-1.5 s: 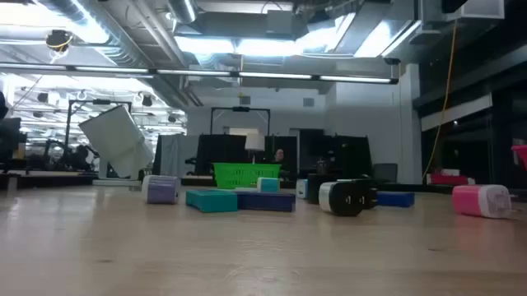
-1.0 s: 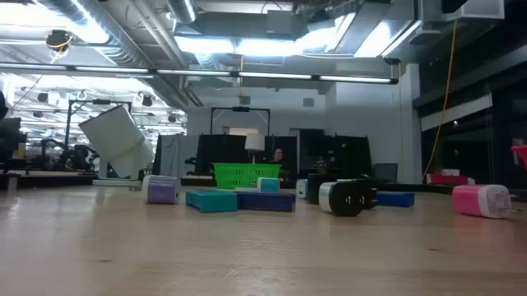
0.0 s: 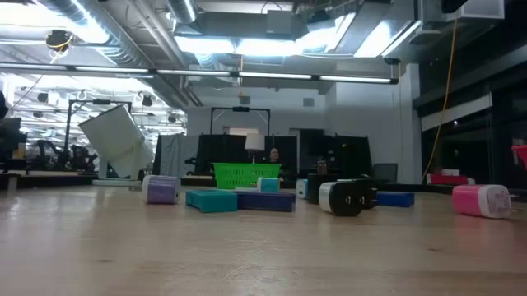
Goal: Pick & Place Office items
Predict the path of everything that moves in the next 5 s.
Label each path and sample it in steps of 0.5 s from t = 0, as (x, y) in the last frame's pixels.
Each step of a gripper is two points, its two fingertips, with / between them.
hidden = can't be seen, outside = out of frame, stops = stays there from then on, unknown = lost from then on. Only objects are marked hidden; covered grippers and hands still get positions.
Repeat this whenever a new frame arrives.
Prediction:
robot's left gripper: outside outside outside outside outside outside outside outside (219, 42)/(224, 23) (197, 96)/(196, 87) (172, 154)/(160, 153)

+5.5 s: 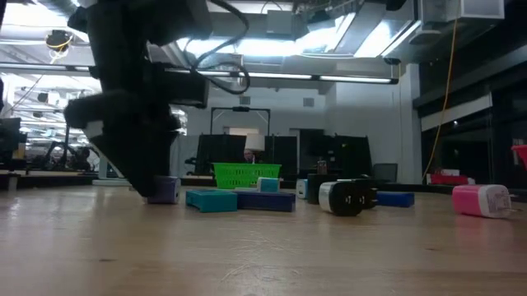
purple and white charger: (161, 190) (162, 190) (186, 173) (209, 156) (233, 139) hidden hidden hidden hidden hidden hidden
robot's left gripper: (166, 190)/(153, 198) (171, 200)/(168, 202) (265, 113)/(272, 104) (252, 91)/(258, 85) (242, 142)/(247, 139) (254, 151)/(259, 148) (253, 150)/(260, 146) (274, 107)/(272, 104) (273, 161)/(274, 159) (272, 182)/(272, 184) (269, 193)/(269, 194)

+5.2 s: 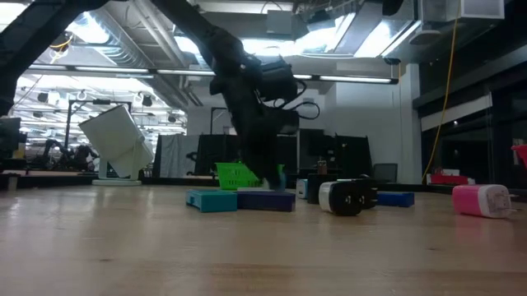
teal and white charger: (274, 182) (259, 167) (244, 153) hidden hidden hidden hidden hidden hidden hidden hidden
teal and white charger: (306, 189) (306, 189) (306, 189) (306, 189) (306, 189) (306, 189) (306, 189) (306, 189) (306, 189) (301, 188) (290, 169)
robot's left gripper: (275, 189)/(278, 186) (300, 97)/(305, 91) (244, 145)/(247, 144) (247, 166)/(251, 167) (280, 113)/(284, 97) (301, 114)/(308, 97) (293, 145)/(309, 137) (293, 179)/(310, 176) (300, 186)/(318, 184) (299, 195)/(316, 193) (318, 188)/(327, 182)

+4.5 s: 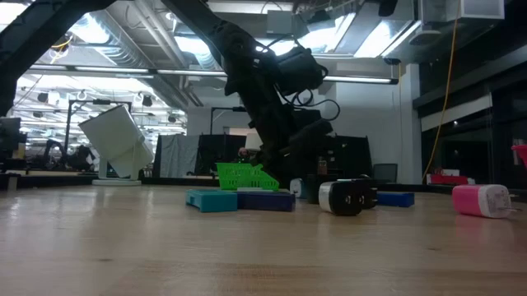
teal and white charger: (301, 188) (290, 169) (279, 149) (265, 141) (252, 148) hidden hidden hidden hidden hidden hidden
black and white charger: (341, 198) (341, 198) (341, 198) (341, 198) (341, 198) (341, 198) (341, 198) (346, 198) (351, 197) stops
robot's left gripper: (299, 195)/(316, 193) (318, 188)/(327, 182) (325, 130)/(331, 122) (250, 153)/(255, 151) (255, 151)/(265, 146) (284, 139)/(290, 129) (305, 142)/(305, 135) (326, 129)/(309, 128) (355, 155)/(326, 164) (354, 192)/(326, 198) (356, 196)/(334, 199)

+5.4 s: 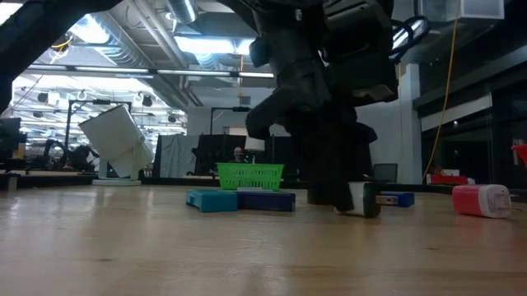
black and white charger: (358, 199) (360, 143) (345, 92) (311, 98) (287, 111) (267, 130) (246, 153) hidden hidden hidden hidden
robot's left gripper: (354, 212)/(343, 213) (379, 136)/(379, 131) (339, 97)/(341, 91) (309, 105)/(311, 99) (295, 114)/(297, 108) (268, 127)/(272, 122) (251, 158)/(257, 153) (260, 148)/(268, 135) (291, 109)/(289, 102) (308, 147)/(305, 137) (306, 171)/(316, 165)
robot's right gripper: outside outside outside outside/(414, 14) (398, 3)/(405, 25) (397, 4)/(404, 26) (391, 5)/(398, 28) (388, 2)/(395, 25) (388, 0)/(394, 24) outside/(389, 17) outside/(388, 14)

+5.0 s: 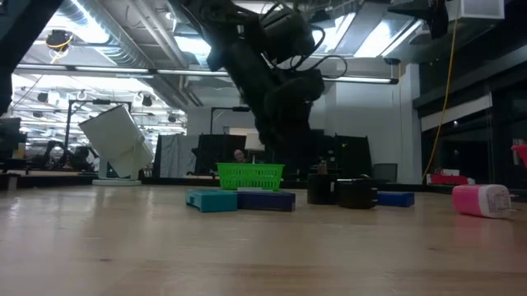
black charger: (322, 188) (322, 188) (323, 188) (321, 188) (325, 167) (342, 118) (265, 133) hidden hidden hidden hidden
robot's left gripper: (306, 171)/(316, 165) (319, 165)/(334, 154) (314, 175)/(332, 167) (309, 191)/(328, 188) (311, 201)/(328, 198) (352, 144)/(361, 133) (267, 136)/(274, 132) (242, 158)/(250, 155) (282, 128)/(291, 113) (308, 131)/(336, 105) (316, 165)/(356, 137)

